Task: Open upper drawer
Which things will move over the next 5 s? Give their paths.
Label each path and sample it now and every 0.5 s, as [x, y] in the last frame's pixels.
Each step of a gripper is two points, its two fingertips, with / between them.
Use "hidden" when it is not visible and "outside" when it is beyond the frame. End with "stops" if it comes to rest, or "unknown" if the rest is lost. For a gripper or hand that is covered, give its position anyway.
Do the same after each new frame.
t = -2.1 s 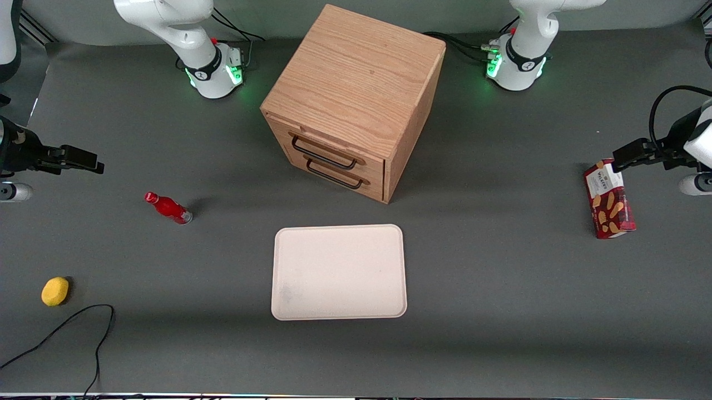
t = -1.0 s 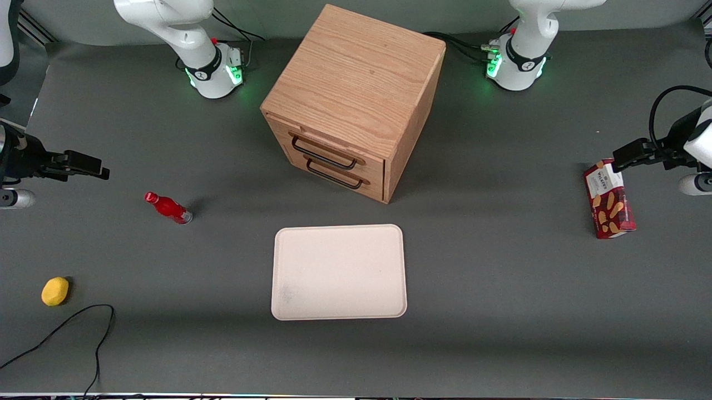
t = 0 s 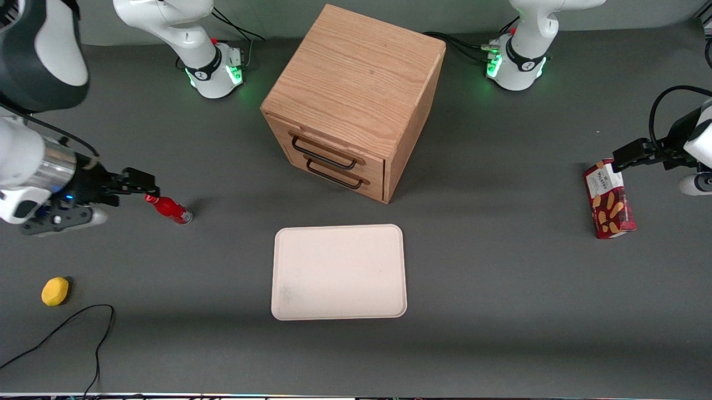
gripper: [120, 202]/[157, 194] [179, 215]/[214, 197] [235, 213]/[265, 187] [280, 201]/[303, 170] [298, 192]/[318, 161] [299, 184]/[318, 154] [302, 180]/[321, 151] [303, 179]/[322, 150] [306, 184]/[325, 156] [303, 188]/[322, 160] [297, 195]/[317, 167]

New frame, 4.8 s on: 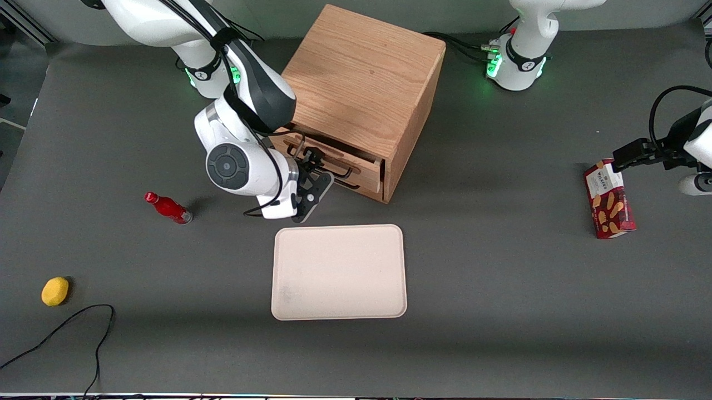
wooden upper drawer with black handle: [342, 116] [337, 124] [334, 131] [330, 138] [327, 144] [323, 151] [320, 158] [315, 167] [312, 172] [308, 180] [304, 187]
gripper: [301, 192]/[320, 164] [294, 199]/[314, 171] [289, 206]/[310, 179] [286, 214]/[307, 187] [282, 220]/[303, 193] [274, 230]/[296, 203] [275, 237]/[297, 210] [269, 245]/[291, 219] [265, 252]/[287, 226] [260, 258]/[283, 233] [253, 264]/[276, 239]

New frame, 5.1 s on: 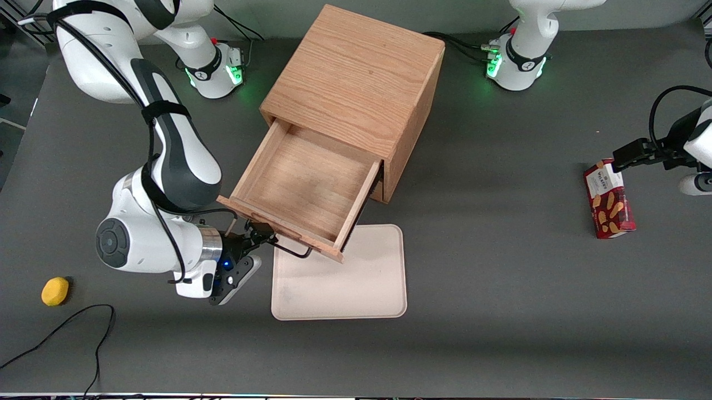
gripper: [252, 265]/[275, 240] [247, 273]/[271, 248] [246, 279]/[271, 254] [247, 281]/[272, 255] [245, 282]/[269, 256] [244, 282]/[269, 256] [233, 287]/[259, 260] [220, 276]/[247, 248] [168, 243]/[200, 218] [120, 188]/[158, 175] [96, 172]/[134, 169]

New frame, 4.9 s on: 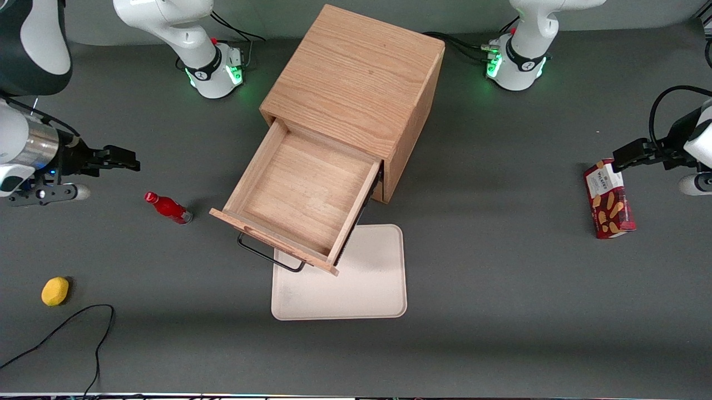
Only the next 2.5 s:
gripper: [101, 173]/[138, 168] [89, 171]/[127, 172] [87, 172]/[126, 173] [62, 171]/[102, 169] [61, 171]/[102, 169] unknown

